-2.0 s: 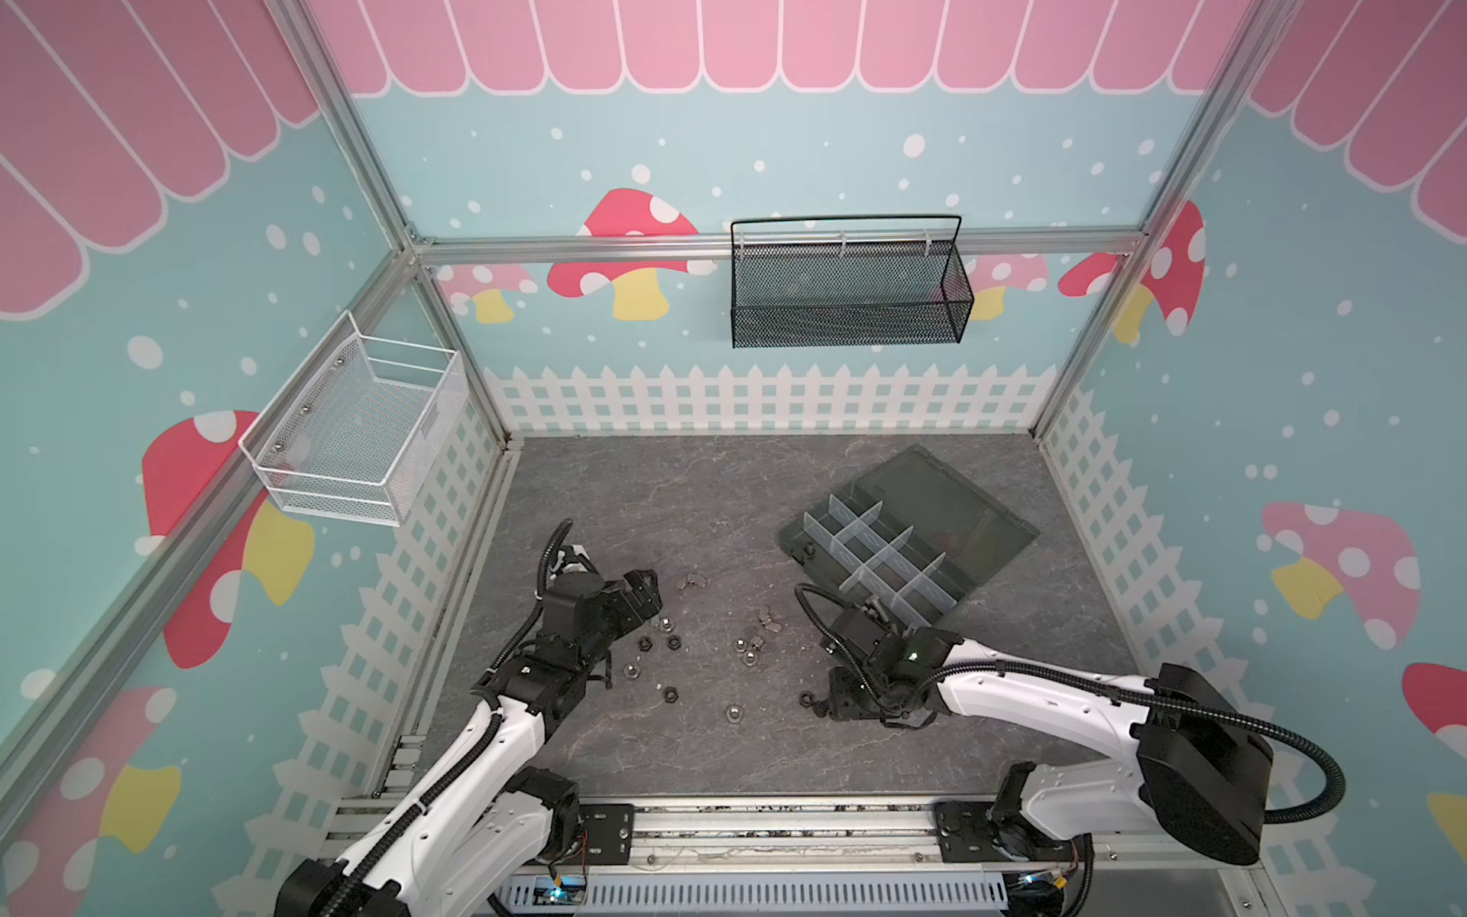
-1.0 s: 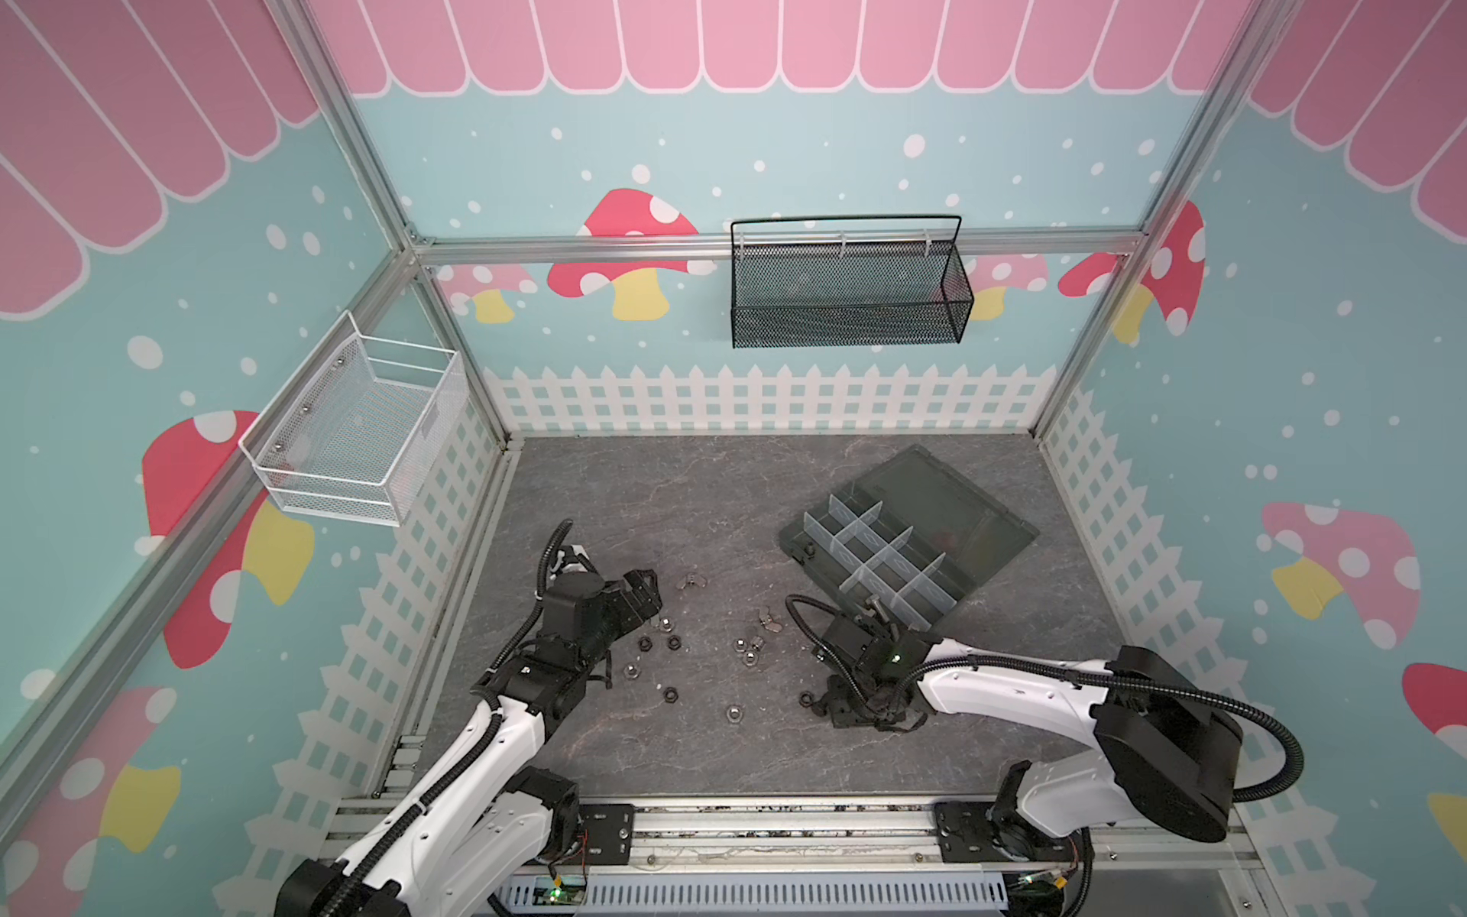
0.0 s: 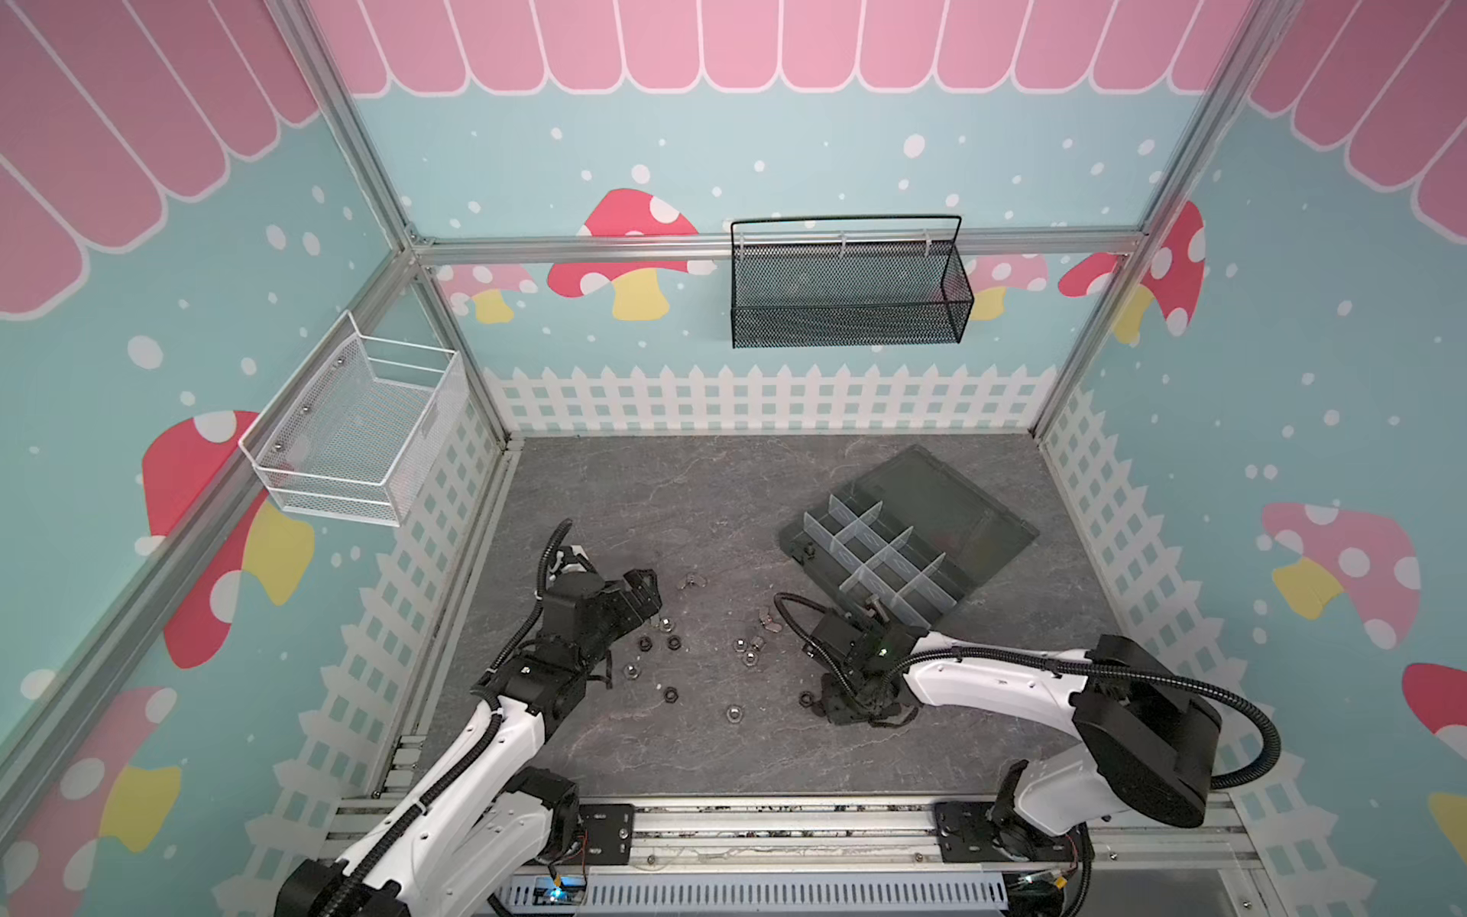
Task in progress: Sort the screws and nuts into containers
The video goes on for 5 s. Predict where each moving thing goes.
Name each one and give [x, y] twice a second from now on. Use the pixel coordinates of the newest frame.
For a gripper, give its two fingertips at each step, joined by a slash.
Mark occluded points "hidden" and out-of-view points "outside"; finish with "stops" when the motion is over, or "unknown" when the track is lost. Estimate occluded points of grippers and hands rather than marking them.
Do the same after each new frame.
robot's right gripper: [835, 709]/[854, 707] [838, 705]/[851, 703] [841, 697]/[854, 695] [846, 648]/[859, 647] [830, 561]/[842, 560] [824, 552]/[836, 550] [817, 555]/[837, 552] [820, 543]/[840, 540] [805, 619]/[827, 614] [827, 665]/[850, 661] [830, 657]/[852, 655]

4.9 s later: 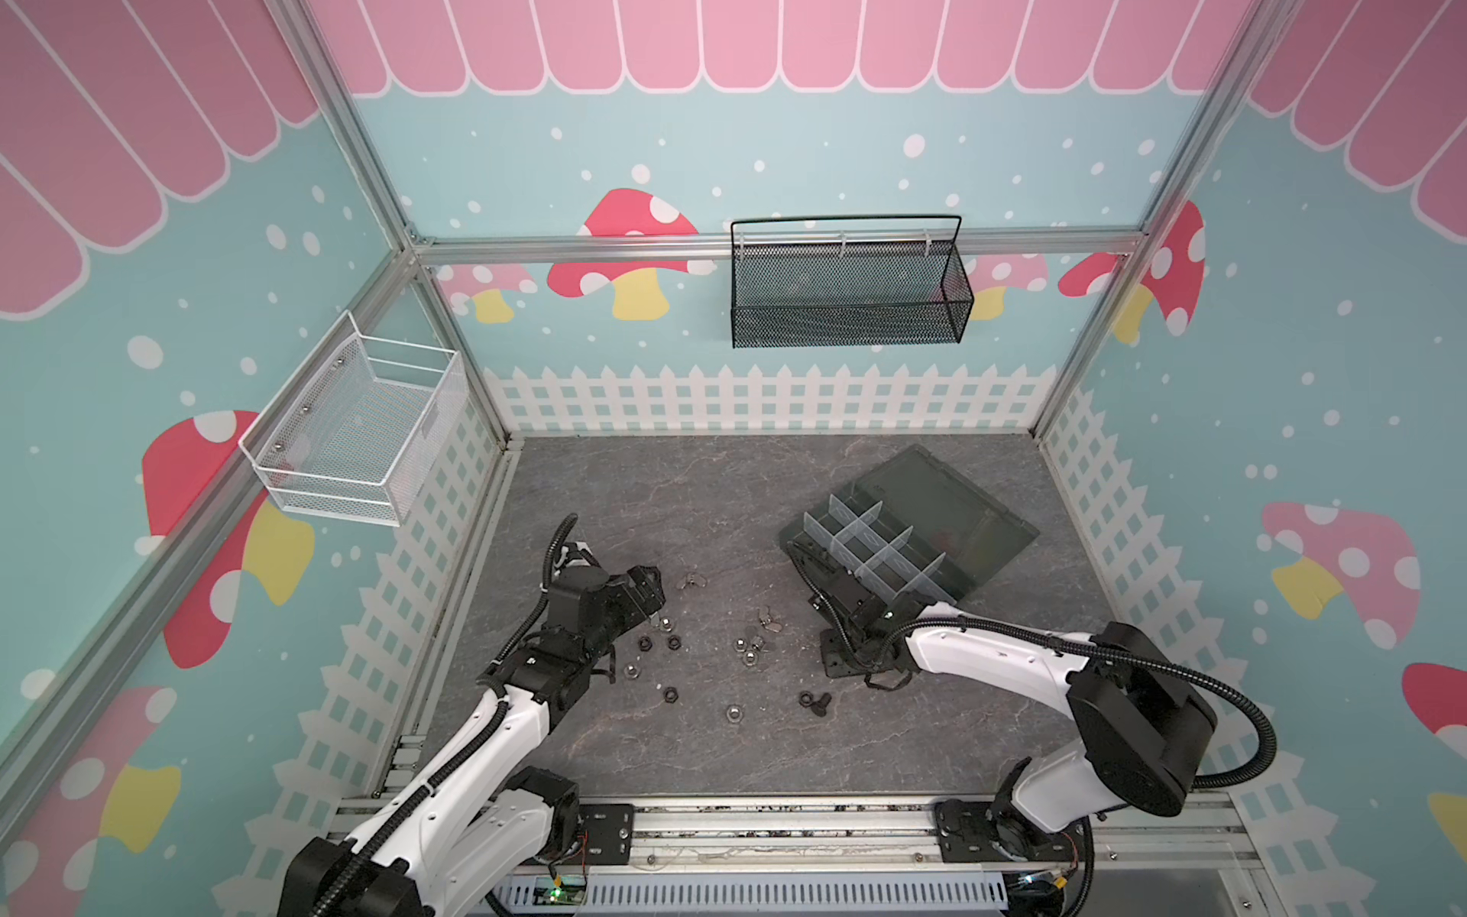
robot's right gripper: [830, 659]/[852, 656] [831, 655]/[849, 653] [830, 655]/[845, 652] [831, 652]/[840, 651] [823, 593]/[832, 592] [832, 561]/[841, 560] [828, 561]/[838, 559] [823, 560]/[842, 555] [819, 572]/[844, 567] [810, 671]/[838, 663] [806, 701]/[837, 692]

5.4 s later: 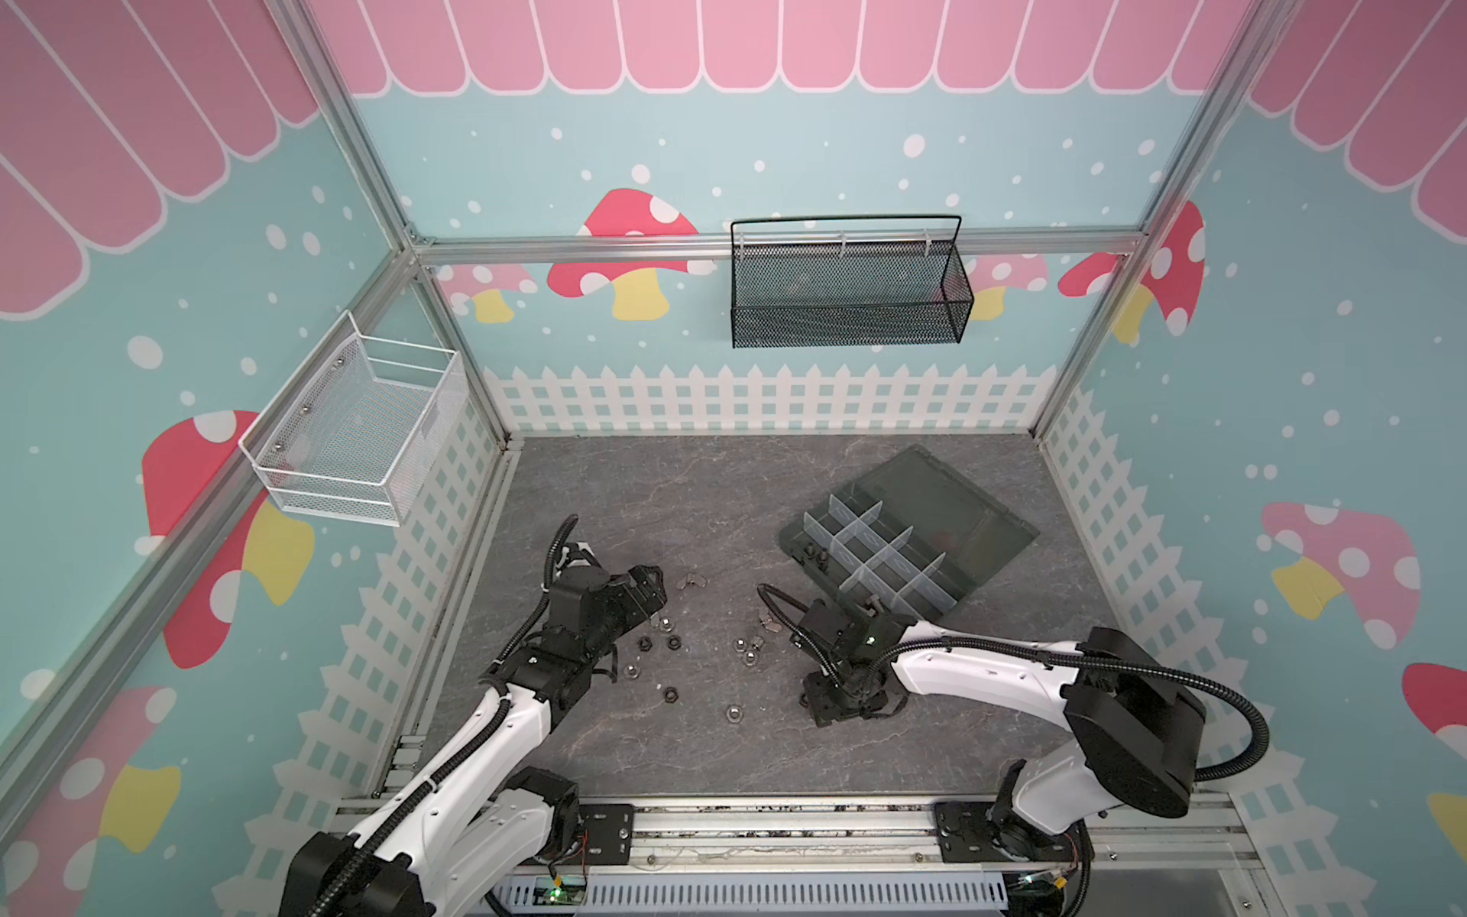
robot's right gripper: [813, 713]/[844, 705] [825, 714]/[854, 707] [821, 710]/[847, 704] [814, 702]/[836, 696] [816, 703]/[837, 697] [824, 706]/[842, 701] [826, 702]/[839, 698] [824, 605]/[837, 603] [822, 553]/[834, 551] stops

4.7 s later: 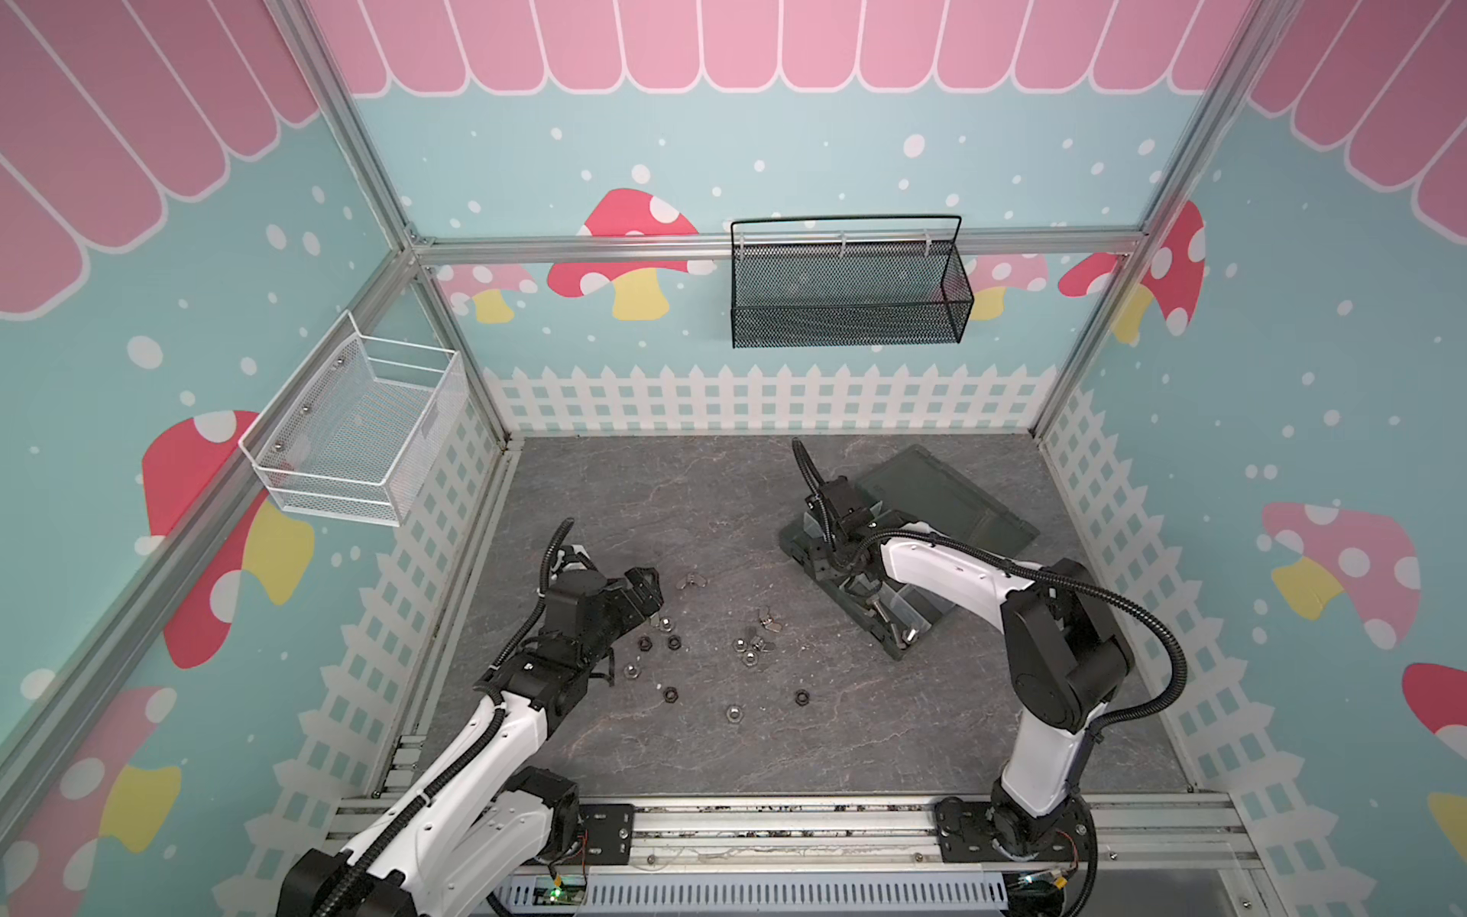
robot's left gripper: [609, 602]/[654, 573] [602, 608]/[649, 579] [587, 614]/[634, 581] stops
robot's right gripper: [822, 559]/[841, 556] [819, 555]/[840, 551] [764, 562]/[790, 551] [698, 587]/[724, 565] [690, 590]/[714, 568] [681, 578]/[700, 562] [684, 578]/[694, 570] [694, 584]/[702, 578] [728, 601]/[736, 596] [782, 563]/[792, 559] [853, 541]/[863, 539]

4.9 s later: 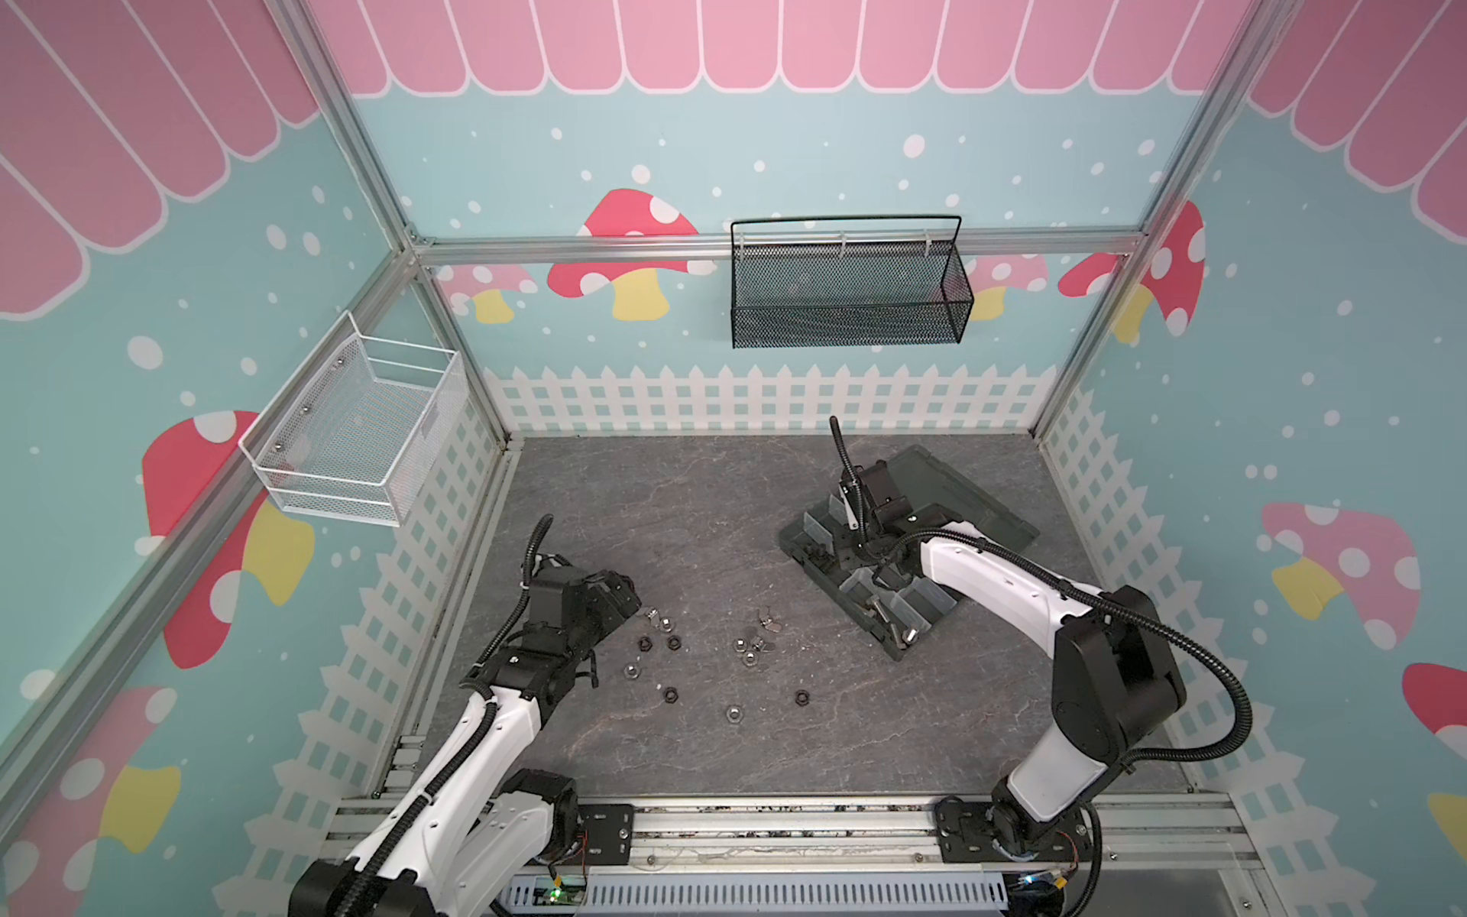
robot's left gripper: [584, 617]/[629, 582] [585, 617]/[630, 581] [586, 616]/[630, 580] [586, 616]/[630, 580] [584, 630]/[627, 592] [566, 645]/[606, 602] stops
robot's right gripper: [845, 545]/[855, 543] [859, 539]/[868, 537] [854, 540]/[869, 537] [849, 521]/[871, 516] [738, 570]/[759, 557] [645, 613]/[669, 591] [639, 621]/[659, 602] [645, 617]/[658, 604] [643, 612]/[655, 599] [651, 610]/[658, 604] [674, 613]/[681, 607]

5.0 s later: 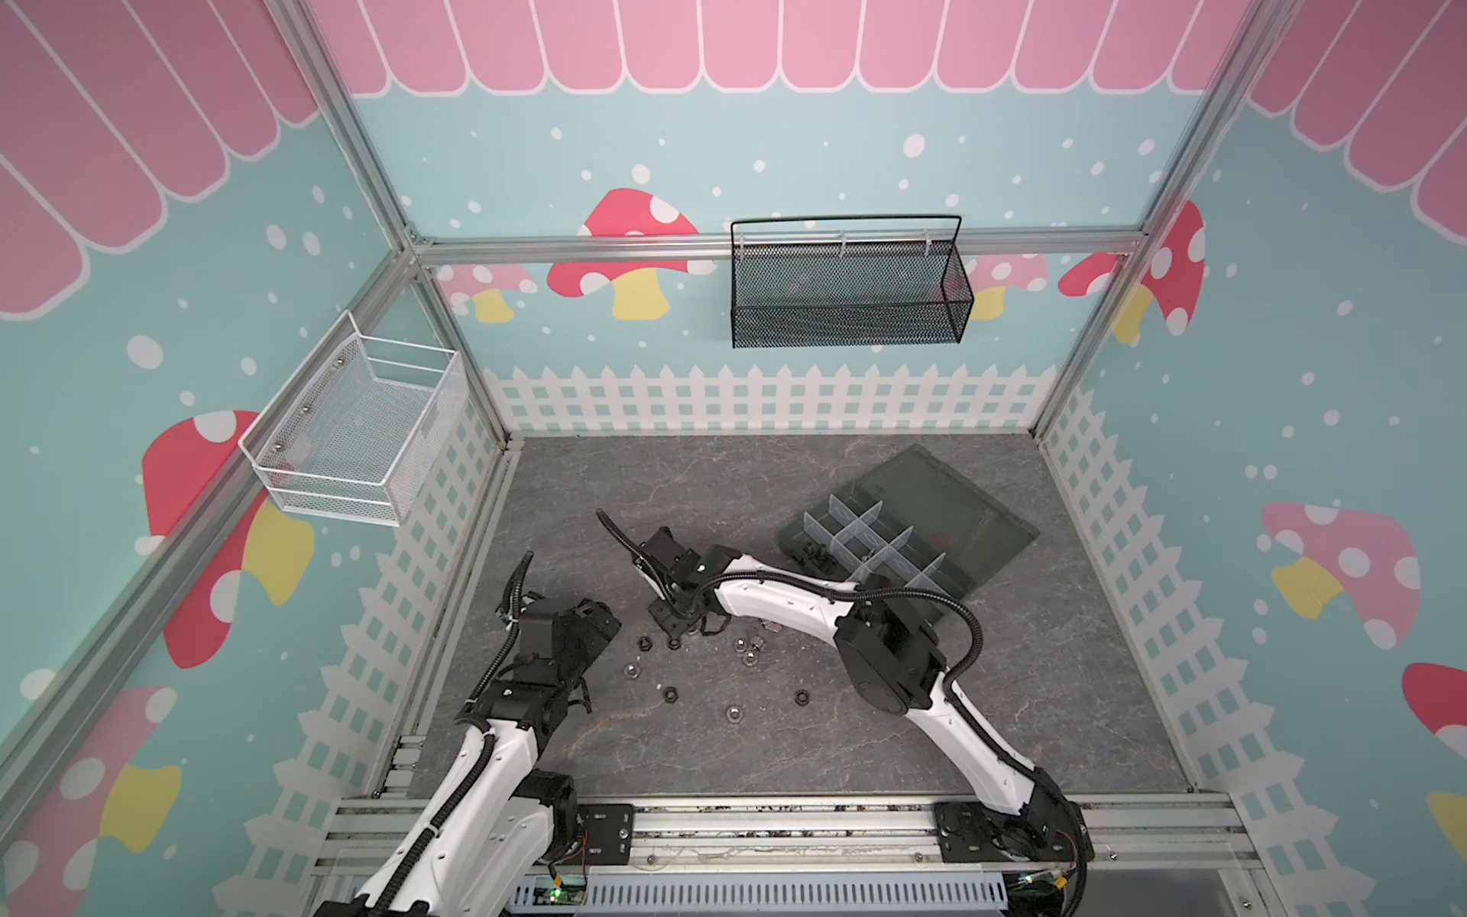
robot's right gripper: [670, 613]/[677, 607] [716, 558]/[724, 554] [828, 541]/[837, 539] [862, 541]/[871, 540] [862, 539]/[871, 538] [855, 537]/[874, 533] [806, 546]/[830, 537] [772, 608]/[794, 596] [766, 630]/[786, 618] [757, 629]/[772, 619] [758, 625]/[765, 620]

